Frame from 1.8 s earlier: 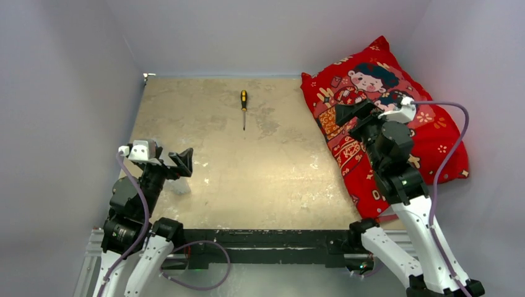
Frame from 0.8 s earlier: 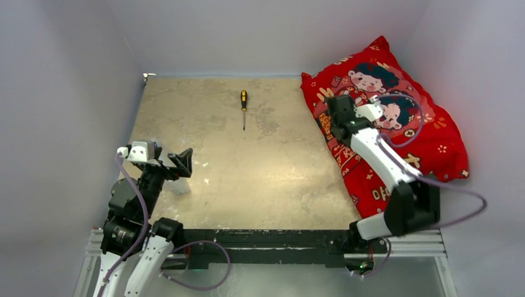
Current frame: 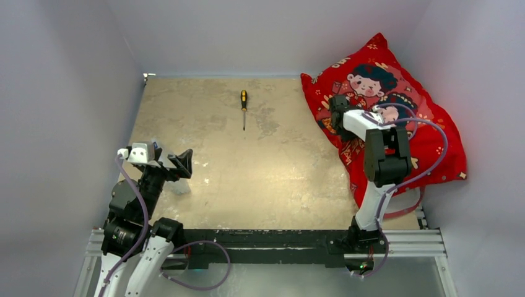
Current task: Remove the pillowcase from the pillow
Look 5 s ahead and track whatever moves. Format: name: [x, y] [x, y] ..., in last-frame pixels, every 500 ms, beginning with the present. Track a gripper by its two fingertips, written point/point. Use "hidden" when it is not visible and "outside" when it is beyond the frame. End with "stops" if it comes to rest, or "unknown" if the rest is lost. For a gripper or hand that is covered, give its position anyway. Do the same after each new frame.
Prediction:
red patterned pillowcase: [382, 123] [333, 134] [287, 143] [265, 139] [256, 136] [256, 136] [257, 136] [276, 137] [290, 138] stops
robot's left gripper: [163, 147]/[191, 149] [163, 147]/[191, 149] [162, 147]/[191, 149] [160, 147]/[189, 148] [163, 146]/[192, 147] [190, 148]/[214, 150] [219, 150]/[238, 147] [248, 139]/[266, 139] [227, 123]/[248, 121] [216, 162]/[233, 157] [235, 180]/[246, 173]
robot's right gripper: [353, 136]/[353, 136] [330, 120]/[330, 120] [289, 87]/[290, 87] [245, 97]/[247, 97] [250, 70]/[273, 72] [286, 118]/[307, 122] [287, 135]/[288, 135] [283, 152]/[283, 152] [273, 149]/[285, 149] [276, 136]/[292, 137] [273, 137]/[290, 138]

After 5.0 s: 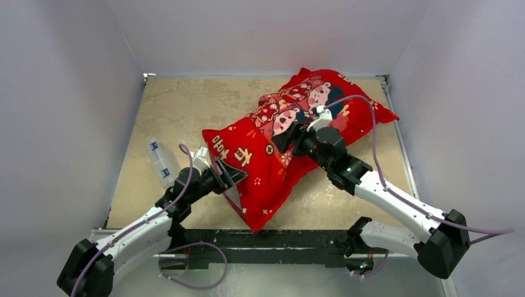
robot's left gripper: [237, 180]/[247, 173] [251, 168]/[259, 165] [258, 157]/[265, 155] [258, 149]/[267, 148] [250, 154]/[258, 152] [259, 148]/[266, 146] [248, 151]/[256, 148] [225, 165]/[238, 158] [235, 182]/[245, 174] [246, 181]/[256, 173] [254, 174]/[256, 173]
robot's right gripper: [273, 137]/[290, 138] [270, 141]/[287, 140] [259, 151]/[274, 146] [257, 149]/[271, 142] [255, 159]/[268, 150] [250, 169]/[261, 160] [264, 158]/[264, 158] [271, 155]/[271, 155] stops

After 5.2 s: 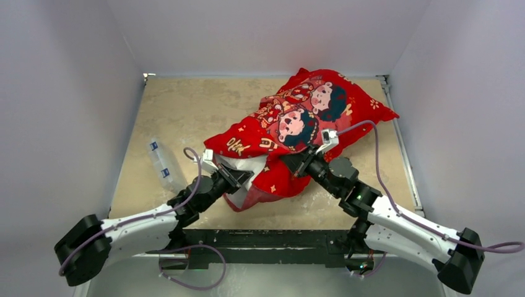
red patterned pillowcase: [298, 131] [288, 124] [286, 126] [291, 119] [298, 118] [300, 117] [296, 118] [291, 119] [290, 117] [287, 125] [289, 126]
white pillow: [294, 133] [281, 126] [281, 126] [285, 118] [291, 118] [292, 117] [288, 118] [282, 122] [275, 127] stops
robot's left gripper: [251, 172]/[252, 171] [234, 139]/[235, 138] [234, 142]/[236, 142] [237, 121]/[238, 121] [240, 128]/[241, 129] [237, 127]/[238, 127] [222, 120]/[223, 120] [222, 121]/[223, 121] [219, 138]/[220, 138] stops
robot's right gripper: [281, 155]/[281, 155] [288, 150]/[288, 150] [280, 143]/[283, 144] [274, 143]/[282, 143] [254, 145]/[268, 141] [245, 154]/[252, 153] [255, 173]/[255, 173] [288, 152]/[288, 152] [294, 139]/[303, 144] [273, 91]/[291, 91] [224, 106]/[241, 99]

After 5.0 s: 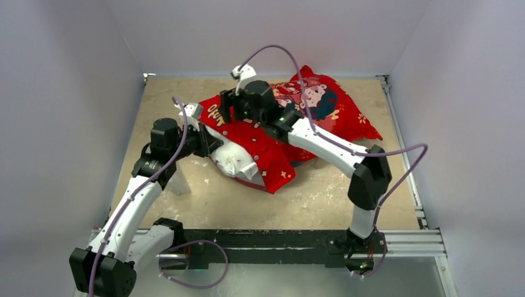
red patterned pillowcase: [289, 126] [297, 125] [309, 125] [309, 126] [307, 125] [305, 124] [303, 122] [297, 118] [285, 120] [279, 127] [286, 128]
white pillow: [274, 130] [271, 130] [267, 130] [266, 132] [262, 133] [260, 133] [257, 127] [251, 123] [246, 135] [246, 150] [248, 157]
robot's left gripper: [221, 141]/[222, 141] [221, 140]/[222, 141] [226, 142]/[227, 143] [225, 143]/[226, 144] [221, 141]/[222, 142] [217, 141]/[218, 141] [216, 142]/[217, 142] [204, 121]/[205, 121] [198, 144]/[199, 144] [216, 173]/[217, 173] [218, 182]/[219, 182]
robot's right gripper: [220, 108]/[237, 101] [233, 103]/[233, 102] [305, 78]/[305, 78] [303, 97]/[309, 99] [282, 113]/[299, 113] [266, 162]/[281, 160] [271, 175]/[272, 175] [292, 154]/[292, 154] [301, 144]/[306, 149] [278, 104]/[298, 105] [221, 114]/[243, 104]

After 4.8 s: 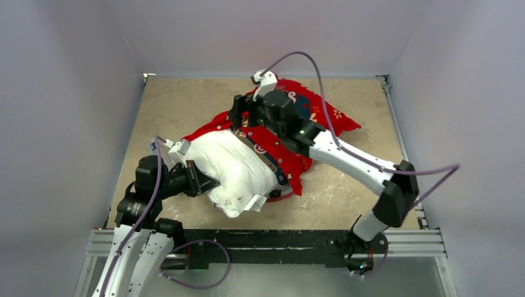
red patterned pillowcase: [285, 128] [288, 127] [315, 138] [316, 143] [315, 146] [314, 147] [318, 148] [313, 148] [297, 145] [291, 144] [287, 132]
white pillow: [248, 157] [249, 157] [253, 154] [256, 161] [254, 161] [255, 159] [258, 161] [250, 163] [239, 162] [237, 162] [233, 159]
robot's left gripper: [218, 182]/[219, 182] [218, 185]/[219, 185] [211, 183]/[212, 183] [201, 190]/[213, 193] [205, 145]/[224, 146] [231, 134]/[249, 136] [252, 141]/[252, 141] [226, 141]/[227, 141] [210, 136]/[211, 136] [209, 137]/[210, 137] [206, 137]/[213, 138]
robot's right gripper: [230, 112]/[253, 104] [230, 124]/[235, 122] [302, 90]/[303, 91] [307, 98]/[307, 98] [283, 104]/[284, 104] [283, 104]/[284, 104] [280, 109]/[280, 109] [310, 105]/[311, 105] [304, 97]/[318, 102] [294, 120]/[314, 126] [277, 115]/[296, 119]

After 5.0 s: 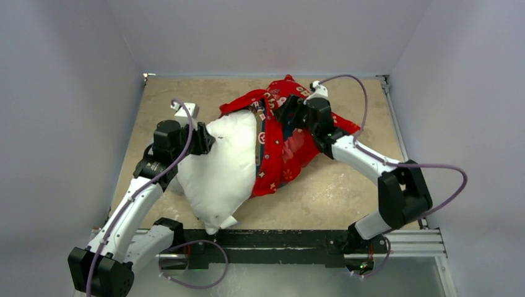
red patterned pillowcase: [286, 131] [285, 122] [285, 122] [285, 122] [285, 120] [285, 118] [285, 116] [288, 116] [295, 121] [298, 124] [301, 141]
white pillow: [233, 158] [232, 158] [231, 158] [230, 158] [229, 157] [229, 156] [229, 155] [232, 152] [240, 152] [244, 153] [244, 165]
clear plastic box: [164, 171] [151, 179] [149, 171] stops
robot's left gripper: [205, 137]/[214, 138] [214, 138]/[235, 146] [244, 162]/[267, 176] [238, 178]/[262, 189] [232, 179]/[256, 188] [230, 180]/[256, 189] [238, 183]/[243, 184] [224, 170]/[225, 170] [202, 161]/[204, 161] [201, 162]/[202, 162] [223, 175]/[236, 180]
robot's right gripper: [275, 111]/[294, 116] [277, 101]/[297, 106] [288, 126]/[306, 129] [283, 151]/[299, 152] [274, 166]/[288, 165] [279, 164]/[279, 164] [280, 164]/[280, 164] [302, 144]/[302, 144] [326, 125]/[326, 125] [332, 127]/[333, 127] [350, 106]/[366, 116]

